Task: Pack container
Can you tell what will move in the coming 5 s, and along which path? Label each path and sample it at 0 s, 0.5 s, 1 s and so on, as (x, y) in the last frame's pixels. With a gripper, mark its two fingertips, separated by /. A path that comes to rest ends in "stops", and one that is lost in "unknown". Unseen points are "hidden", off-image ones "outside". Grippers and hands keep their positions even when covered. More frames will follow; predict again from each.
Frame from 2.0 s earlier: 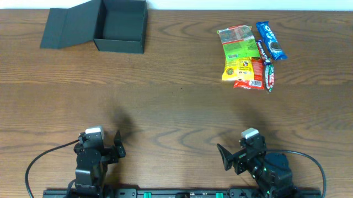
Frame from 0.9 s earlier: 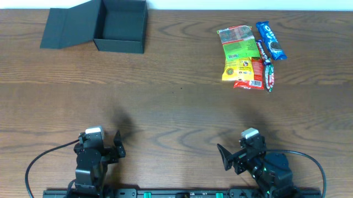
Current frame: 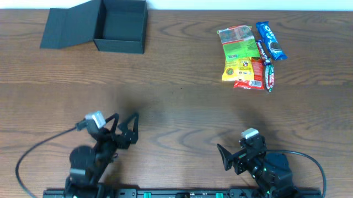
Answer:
black box with hinged lid: (98, 26) (98, 26) (98, 26) (98, 26) (103, 39) (106, 49) (107, 53) (107, 53) (107, 53) (105, 62) (138, 58)
left gripper: (117, 114)/(137, 114) (107, 49)/(130, 49) (100, 23)/(128, 23) (97, 35)/(127, 37) (108, 51)/(129, 55) (121, 52)/(138, 55) (130, 36)/(148, 36) (149, 55)/(162, 59) (151, 58)/(158, 61) (152, 64)/(159, 66) (172, 84)/(177, 87)

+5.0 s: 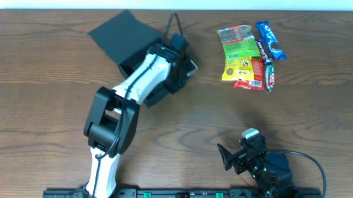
black box with hinged lid: (141, 58) (159, 66) (161, 68) (161, 68) (161, 68) (162, 67) (166, 64) (184, 70) stops
left gripper: (173, 86)/(179, 88) (181, 102)/(186, 106) (185, 96)/(194, 97) (160, 85)/(174, 81) (130, 86)/(148, 80) (133, 98)/(151, 92) (140, 92)/(150, 89) (154, 90)/(166, 91) (154, 89)/(173, 90) (152, 61)/(165, 70) (151, 34)/(157, 51)
right gripper: (218, 144)/(241, 137) (218, 144)/(241, 137) (218, 144)/(241, 137) (218, 144)/(241, 137) (218, 144)/(241, 137) (218, 142)/(242, 134) (219, 136)/(245, 123) (220, 133)/(247, 123) (226, 120)/(239, 120) (233, 86)/(241, 79) (240, 53)/(243, 38)

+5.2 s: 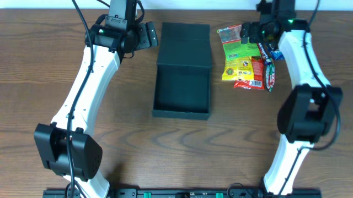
green snack bag: (238, 43) (238, 42) (238, 42) (237, 42) (237, 42) (249, 22) (227, 52) (205, 83) (193, 88) (182, 93) (177, 94)
left gripper: (150, 24)/(154, 44) (150, 24)/(154, 44) (150, 25)/(154, 46) (150, 25)/(154, 46) (151, 25)/(154, 47) (140, 29)/(142, 51) (130, 31)/(133, 52) (120, 32)/(124, 53) (120, 33)/(124, 53) (120, 33)/(124, 54) (123, 38)/(127, 59)
right gripper: (242, 42)/(243, 24) (238, 51)/(239, 35) (237, 46)/(237, 30) (233, 47)/(233, 33) (240, 43)/(240, 33) (251, 18)/(252, 8) (230, 51)/(231, 41) (210, 84)/(210, 74) (200, 90)/(196, 77) (190, 96)/(183, 80) (184, 105)/(186, 86)

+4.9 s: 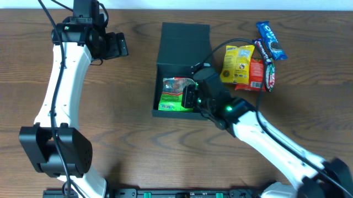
blue Oreo pack: (271, 41) (271, 41) (271, 41) (271, 41) (271, 41) (271, 41) (271, 41) (272, 40) (274, 39) (277, 34) (270, 22)
left gripper: (122, 34)/(126, 54) (125, 49)/(128, 70) (127, 65)/(130, 85) (137, 74)/(140, 93) (147, 80)/(151, 97) stops
right gripper: (184, 106)/(186, 87) (184, 102)/(185, 84) (185, 98)/(184, 81) (184, 98)/(182, 82) (187, 98)/(185, 82) (217, 82)/(216, 66) (247, 66)/(247, 49) (268, 56)/(269, 40) (272, 59)/(272, 44) (273, 54)/(274, 42) (266, 45)/(267, 34)

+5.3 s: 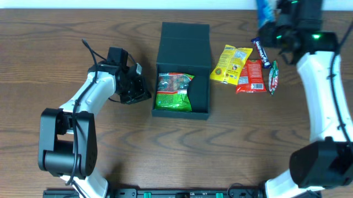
blue Oreo pack: (266, 14) (202, 73) (200, 92) stops
yellow snack bag: (231, 65) (231, 65) (231, 65) (231, 65) (231, 65) (231, 65) (232, 61) (233, 50) (194, 73) (178, 87) (175, 88)
right gripper: (261, 40)/(263, 29) (199, 88)/(199, 77) (192, 99)/(192, 87) (184, 98)/(187, 81) (209, 73)/(214, 57) (227, 60)/(233, 44) (231, 53)/(236, 40) (234, 41)/(238, 29) (197, 61)/(202, 49) (180, 75)/(185, 63) (176, 77)/(181, 65)

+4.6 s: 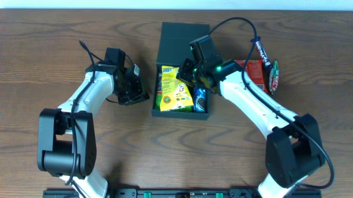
red snack bag: (250, 77) (250, 77) (250, 77) hidden hidden hidden hidden (250, 77) (231, 75) (207, 72) (188, 70)
left gripper: (143, 80)/(148, 98) (147, 83)/(153, 96) (151, 83)/(157, 94) (151, 83)/(157, 94) (151, 84)/(157, 94) (151, 84)/(156, 94) (151, 84)/(156, 94) (151, 84)/(156, 95) (146, 84)/(151, 95) (139, 85)/(145, 96) (135, 85)/(141, 96)
right gripper: (178, 77)/(183, 65) (176, 77)/(181, 65) (176, 80)/(182, 67) (196, 86)/(200, 71) (215, 92)/(219, 75) (222, 91)/(225, 73) (226, 87)/(228, 70) (230, 83)/(231, 67) (215, 80)/(215, 65) (196, 78)/(196, 64) (180, 76)/(180, 63)

